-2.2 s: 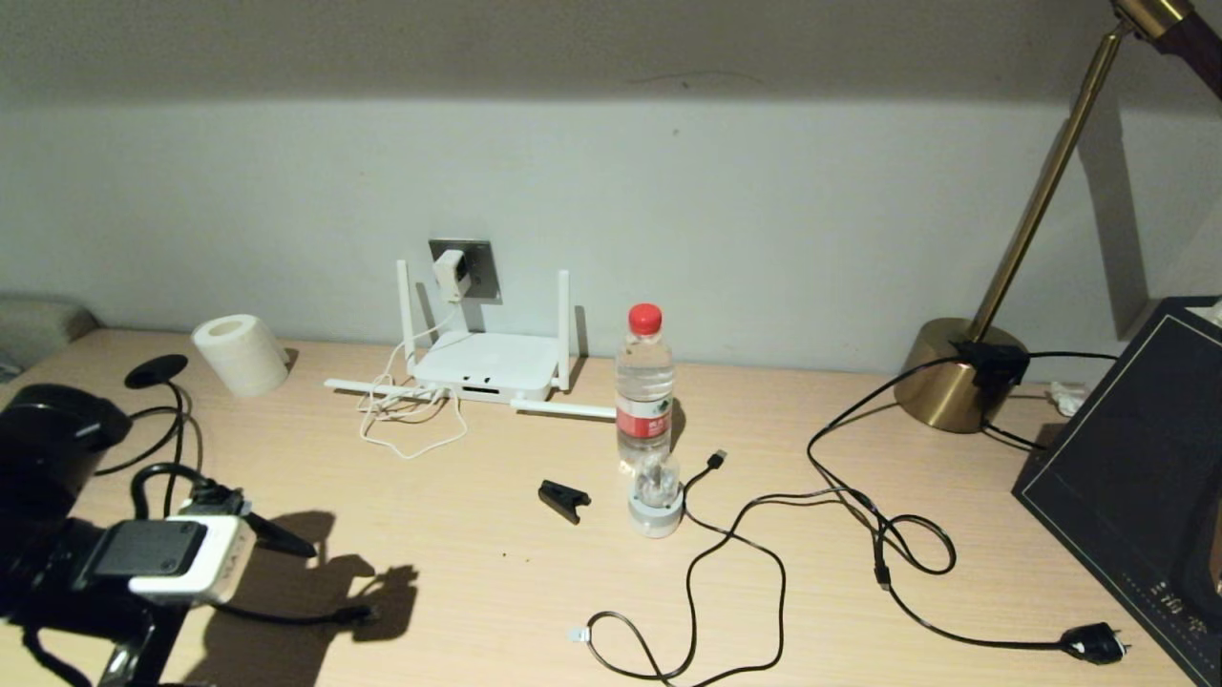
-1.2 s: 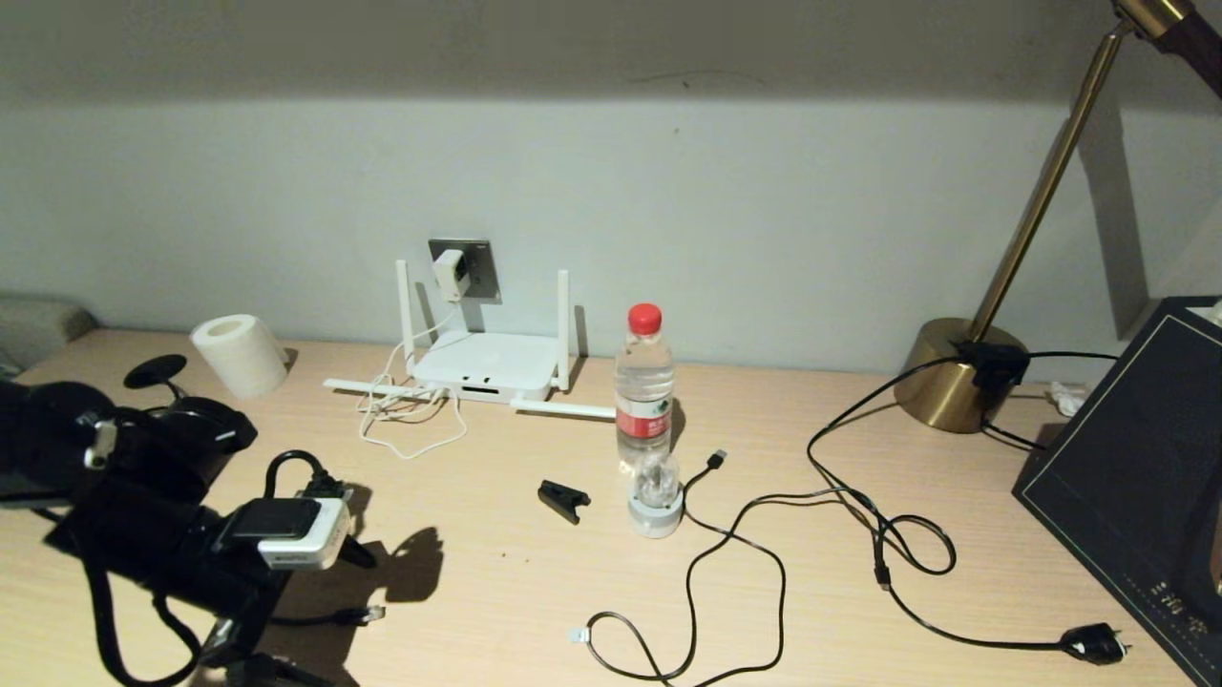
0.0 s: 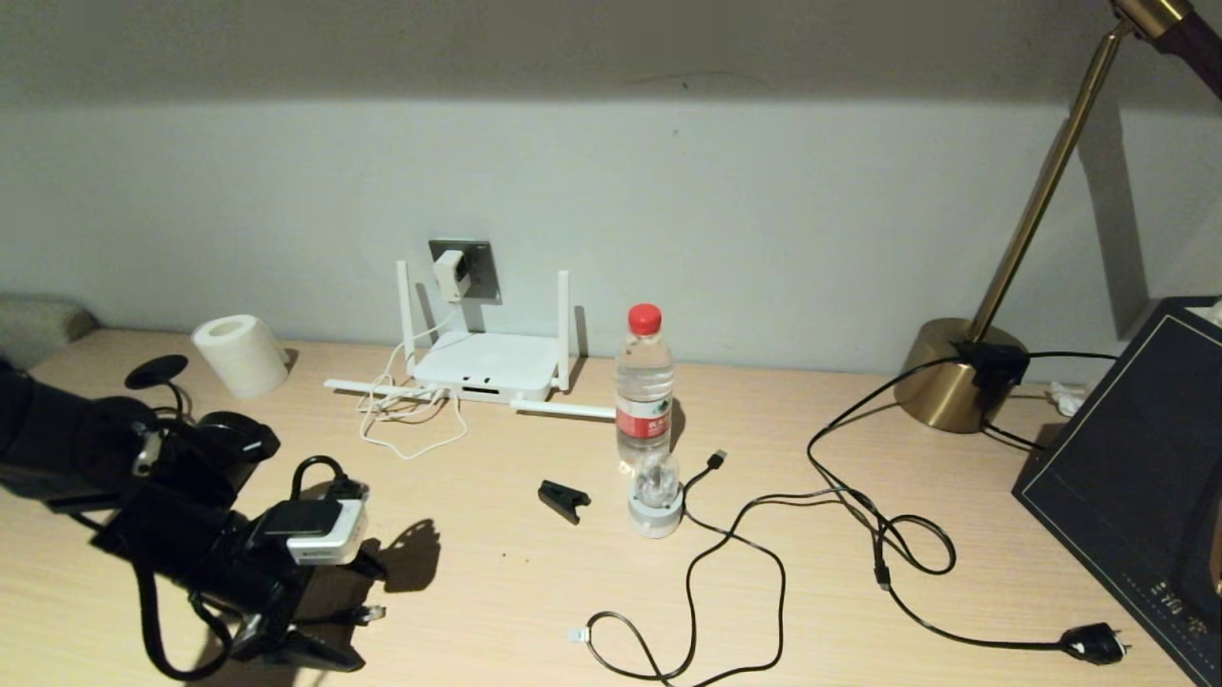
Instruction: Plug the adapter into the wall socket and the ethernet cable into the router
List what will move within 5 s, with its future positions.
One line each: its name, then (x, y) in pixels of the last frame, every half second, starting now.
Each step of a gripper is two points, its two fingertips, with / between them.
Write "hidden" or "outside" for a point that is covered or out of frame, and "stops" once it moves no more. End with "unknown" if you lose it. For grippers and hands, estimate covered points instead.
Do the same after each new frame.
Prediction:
robot's left gripper: (378, 576)/(353, 657) (365, 623)/(364, 625) (363, 624)/(362, 627) (379, 621)/(378, 624) (376, 641)/(375, 644) (376, 628)/(375, 631) (383, 601)/(382, 603) (382, 610)/(381, 613) (387, 594)/(374, 658) (379, 558)/(361, 649) (357, 561)/(334, 664)

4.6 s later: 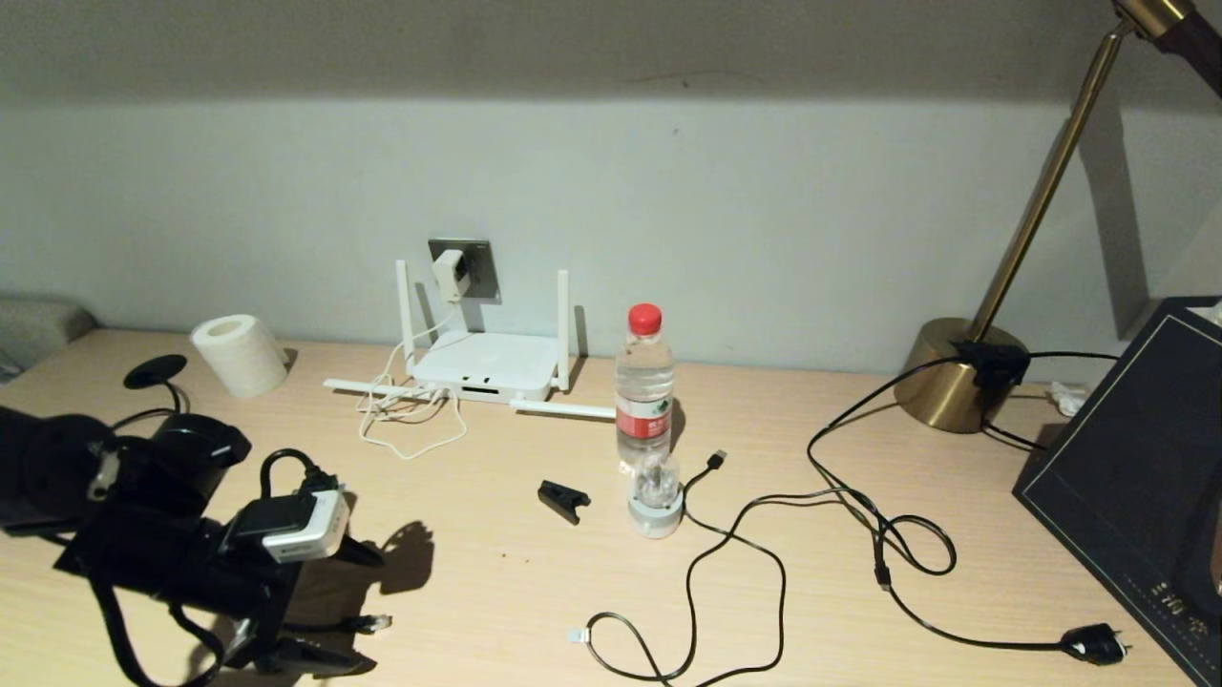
black ethernet cable: (170, 506) (170, 506) (170, 506) (170, 506) (171, 503) (173, 477) (179, 438) (212, 393) (233, 387) (244, 382) (261, 377)
robot's left gripper: (374, 556)/(355, 650) (357, 561)/(334, 665) (363, 561)/(337, 667) (363, 566)/(339, 661) (357, 605)/(352, 624) (353, 612)/(352, 615) (357, 486)/(357, 489) (413, 361)/(413, 365) (468, 335)/(468, 338) (487, 335)/(488, 339) (527, 311)/(527, 315)
robot's right gripper: outside outside outside outside outside outside outside outside outside outside (891, 329)/(891, 330)

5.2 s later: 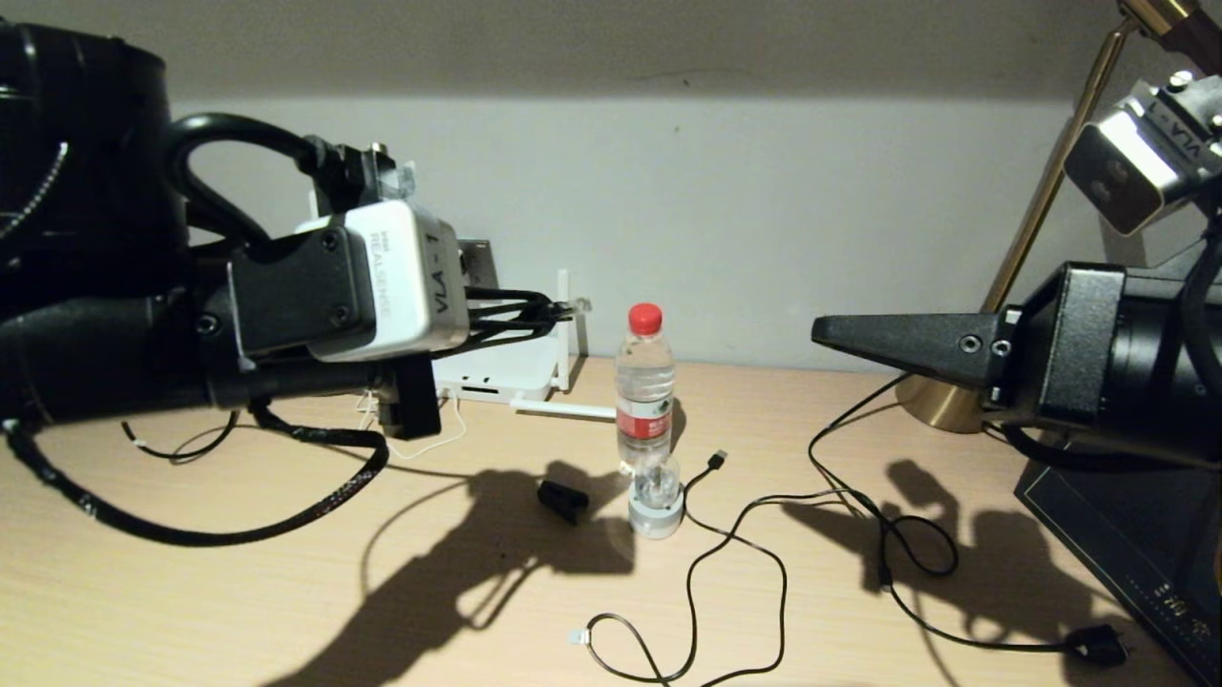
black ethernet cable: (269, 374) (282, 387) (302, 420) (304, 416) (284, 363) (274, 352) (286, 375) (306, 388) (319, 389) stops
robot's left gripper: (541, 303)/(542, 307) (556, 316)/(557, 320) (600, 408)/(601, 413) (617, 403)/(618, 408) (573, 276)/(574, 280) (549, 221)/(550, 225) (586, 293)/(586, 298) (650, 334)/(649, 339) stops
robot's right gripper: (826, 333)/(827, 334) (806, 351)/(807, 352) (832, 374)/(833, 374) (844, 382)/(844, 382) (804, 366)/(822, 385) (778, 320)/(806, 356) (764, 328)/(801, 350) (713, 390)/(769, 369) (677, 386)/(740, 364) (666, 388)/(731, 364) (660, 373)/(727, 353)

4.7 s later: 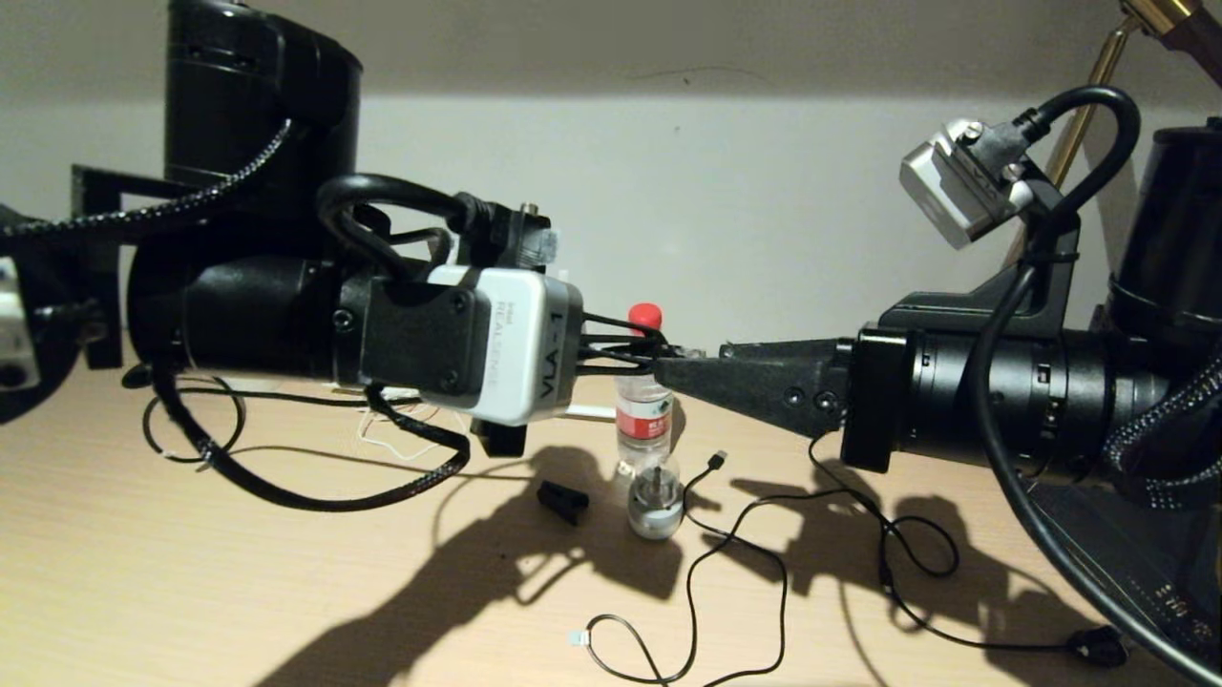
black ethernet cable: (319, 391) (319, 391) (320, 393) (321, 395) (321, 398) (323, 395) (329, 382) (338, 364) (346, 346) stops
robot's left gripper: (657, 338)/(657, 343) (658, 338)/(658, 343) (661, 336)/(661, 340) (663, 346)/(662, 351) (666, 347)/(665, 356) (659, 299)/(645, 413) (588, 219)/(584, 392) (581, 127)/(595, 332) (603, 96)/(626, 300) (635, 100)/(653, 307) (653, 116)/(667, 317)
robot's right gripper: (662, 377)/(728, 356) (659, 375)/(725, 355) (658, 383)/(705, 367) (679, 365)/(685, 363) (675, 369)/(680, 367) (680, 379)/(686, 377) (698, 235)/(700, 247) (676, 233)/(677, 250) (716, 215)/(715, 233) stops

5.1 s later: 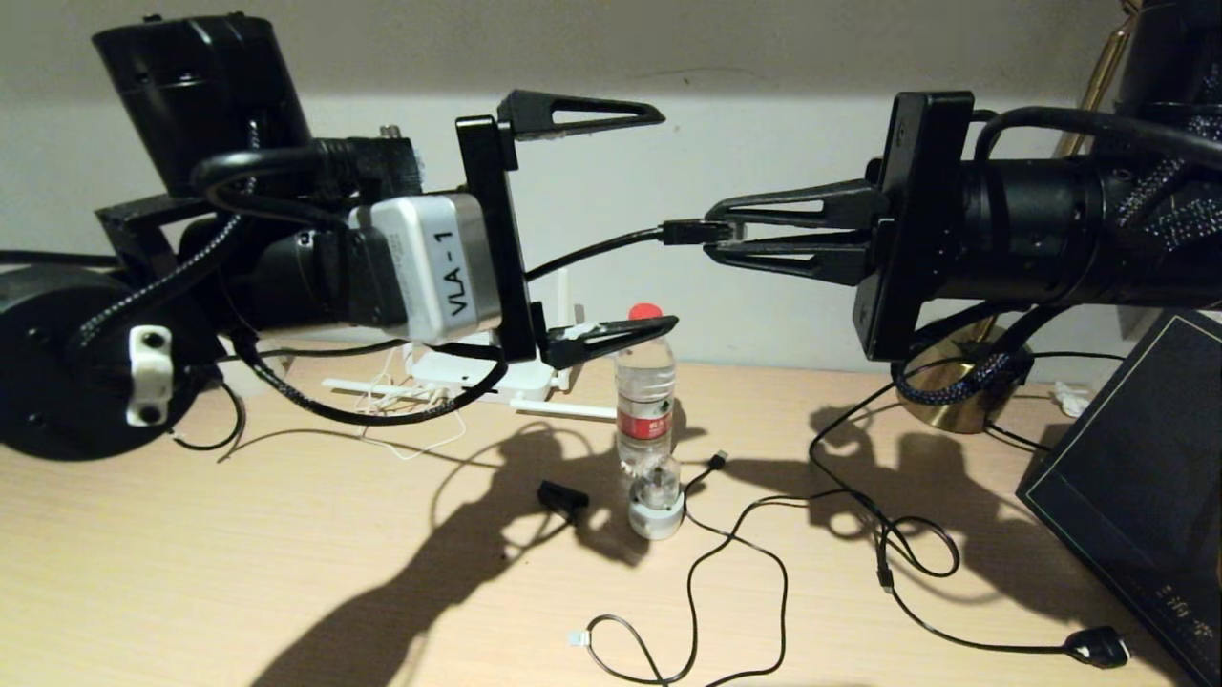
robot's left gripper: (653, 118)/(667, 318) (660, 117)/(674, 319) (666, 121)/(679, 324) (668, 192)/(675, 291) (672, 245)/(673, 254) (677, 247)/(677, 255) (679, 234)/(680, 243) (687, 188)/(694, 277) (709, 162)/(719, 332) (697, 167)/(708, 360) (682, 161)/(697, 363)
robot's right gripper: (713, 224)/(712, 241) (708, 230)/(708, 246) (700, 241)/(700, 257) (702, 239)/(702, 255) (703, 239)/(703, 255) (703, 239)/(703, 256) (703, 239)/(703, 255) (702, 246)/(702, 262) (710, 238)/(710, 256) (720, 240)/(720, 257) (726, 245)/(725, 263)

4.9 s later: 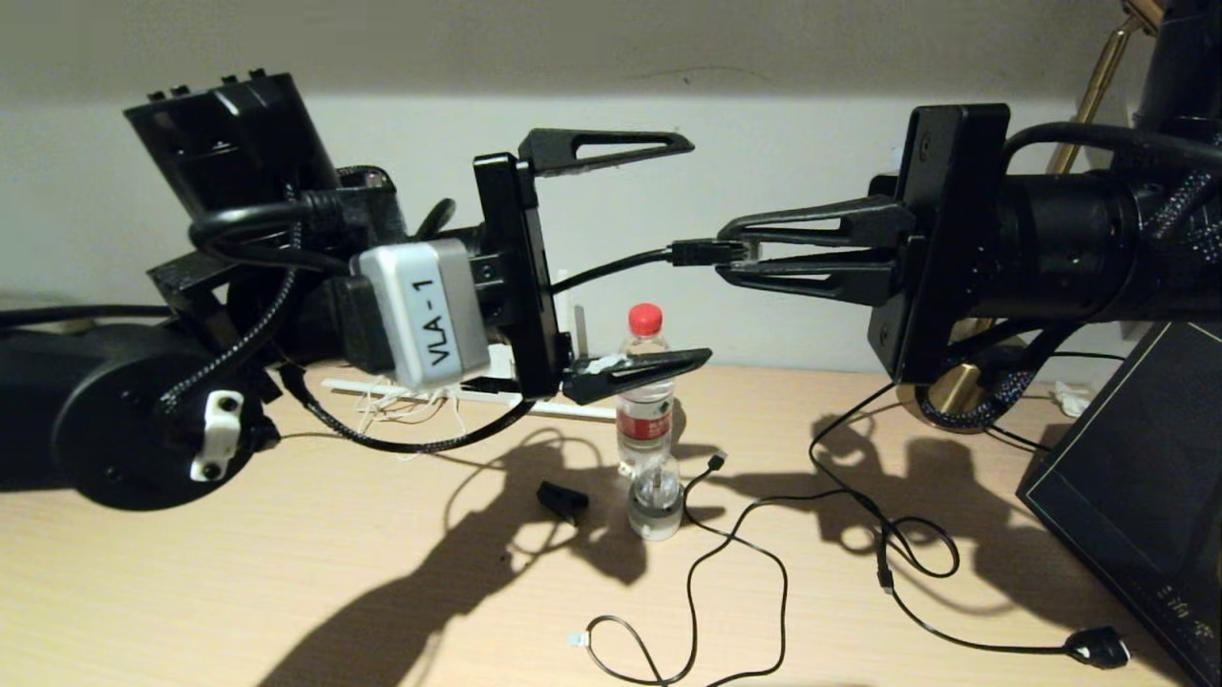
black ethernet cable: (365, 357) (365, 357) (365, 357) (365, 357) (365, 357) (369, 363) (302, 343) (244, 338) (217, 371) (189, 445) (165, 501)
robot's left gripper: (683, 154)/(699, 357) (677, 158)/(698, 364) (679, 153)/(699, 354) (692, 241)/(697, 295) (704, 268)/(705, 280) (705, 276)/(706, 288) (605, 226)/(607, 236) (425, 139)/(429, 141) (404, 222)/(407, 220) (387, 342)/(391, 340) (381, 401)/(385, 401)
robot's right gripper: (726, 245)/(725, 263) (725, 246)/(725, 264) (724, 247)/(723, 264) (724, 245)/(723, 263) (724, 246)/(723, 264) (724, 226)/(722, 284) (771, 164)/(762, 308) (892, 377)/(895, 380) outside outside outside

